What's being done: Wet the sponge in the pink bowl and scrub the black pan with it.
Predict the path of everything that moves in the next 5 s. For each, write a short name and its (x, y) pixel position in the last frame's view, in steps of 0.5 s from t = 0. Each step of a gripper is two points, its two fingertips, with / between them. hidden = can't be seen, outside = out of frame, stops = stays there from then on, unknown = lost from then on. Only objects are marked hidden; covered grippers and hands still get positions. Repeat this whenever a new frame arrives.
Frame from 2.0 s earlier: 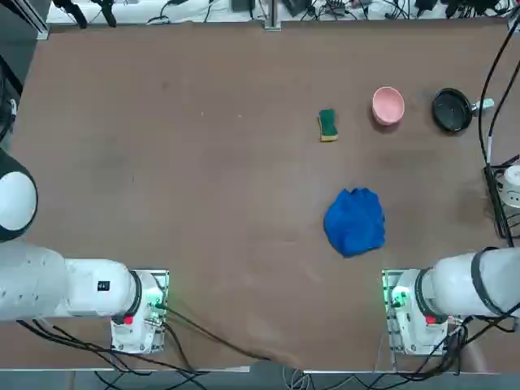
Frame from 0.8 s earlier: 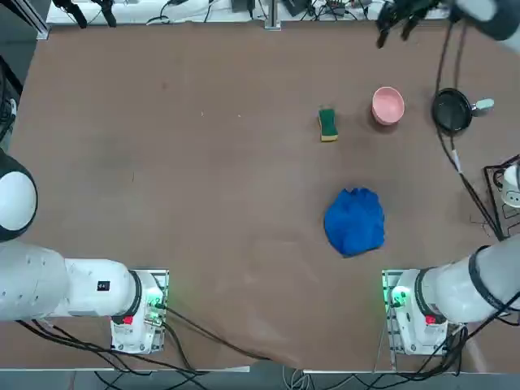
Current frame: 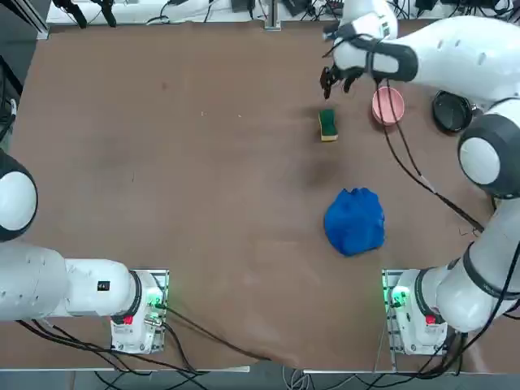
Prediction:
green and yellow sponge: (328, 125) (328, 125) (328, 125) (328, 125) (343, 114) (380, 96) (390, 101) (388, 110) (387, 109) (398, 105) (421, 100)
right gripper: (326, 99)/(345, 93) (318, 117)/(336, 113) (319, 128)/(336, 126) (323, 128)/(332, 126) (338, 116)/(347, 115) (376, 97)/(384, 98) (385, 101)/(393, 103) (383, 110)/(391, 112) (383, 109)/(391, 111) (395, 104)/(402, 106) (418, 98)/(424, 101)

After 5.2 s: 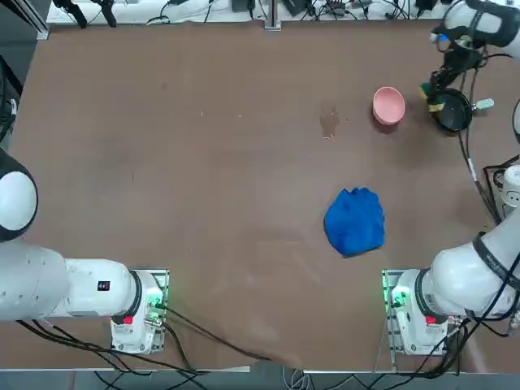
green and yellow sponge: (432, 97) (447, 102) (452, 109) (451, 101) (450, 94) (445, 98) (447, 109) (460, 114) (464, 106) (452, 99) (442, 102)
right gripper: (429, 94)/(435, 98) (444, 99)/(451, 103) (450, 105)/(457, 109) (448, 98)/(455, 102) (447, 90)/(453, 94) (443, 94)/(449, 98) (446, 105)/(452, 109) (458, 110)/(465, 114) (461, 103)/(467, 107) (448, 97)/(455, 101) (438, 100)/(445, 103)

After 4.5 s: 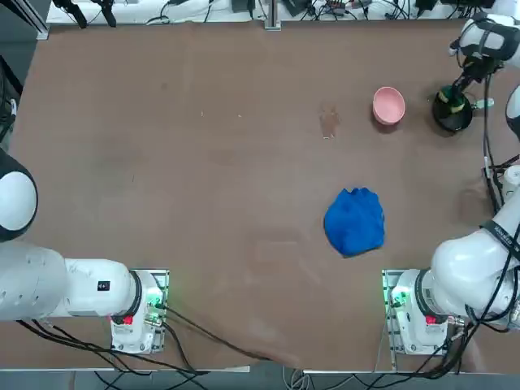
green and yellow sponge: (452, 99) (442, 102) (444, 110) (456, 117) (462, 113) (461, 108) (453, 105) (451, 109) (453, 101) (439, 82) (390, 79)
right gripper: (448, 97)/(455, 101) (438, 100)/(445, 103) (442, 107)/(448, 111) (455, 113)/(461, 117) (460, 110)/(466, 114) (459, 104)/(465, 108) (449, 102)/(456, 106) (448, 106)/(455, 109) (451, 98)/(458, 101) (435, 80)/(443, 83) (387, 77)/(394, 80)

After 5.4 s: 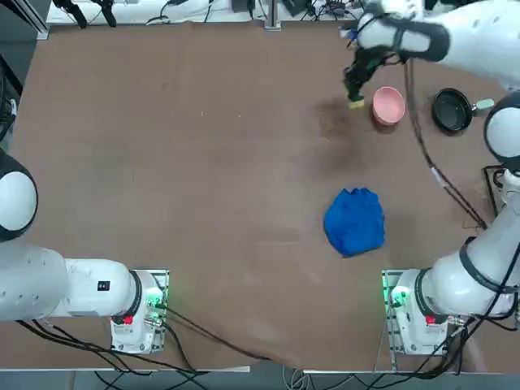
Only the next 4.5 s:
green and yellow sponge: (353, 93) (336, 106) (328, 114) (329, 116) (329, 122) stops
right gripper: (349, 92)/(357, 93) (332, 106)/(340, 107) (324, 115)/(332, 115) (325, 117)/(333, 117) (325, 123)/(333, 122) (322, 119)/(339, 118) (347, 78)/(369, 73) (391, 39)/(414, 28) (427, 29)/(452, 21) (447, 30)/(477, 22)

